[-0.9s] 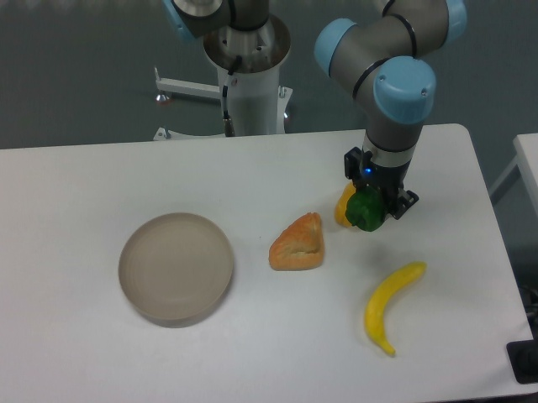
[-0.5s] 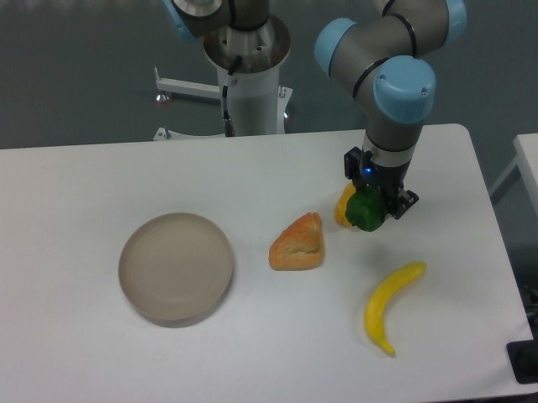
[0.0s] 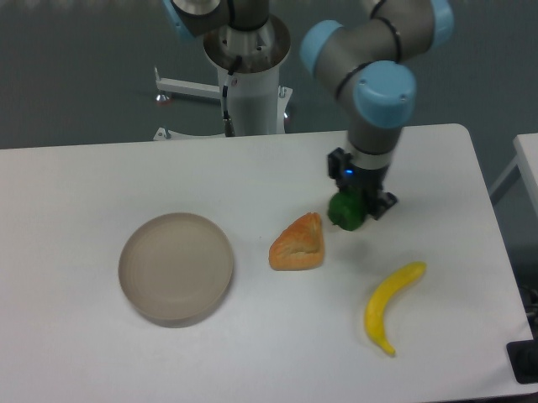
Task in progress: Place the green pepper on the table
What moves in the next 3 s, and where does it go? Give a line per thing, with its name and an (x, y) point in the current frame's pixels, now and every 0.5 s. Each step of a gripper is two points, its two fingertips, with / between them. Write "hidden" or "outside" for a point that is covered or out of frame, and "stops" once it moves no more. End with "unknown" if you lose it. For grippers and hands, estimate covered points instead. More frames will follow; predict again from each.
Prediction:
green pepper: (347, 210) (270, 179) (231, 177) (206, 184) stops
gripper: (361, 211)/(355, 206) (279, 179)/(274, 174) (233, 174)/(228, 167) (219, 190)/(205, 172) (269, 203)/(240, 174) (358, 209)/(325, 181) (384, 205)/(350, 173)

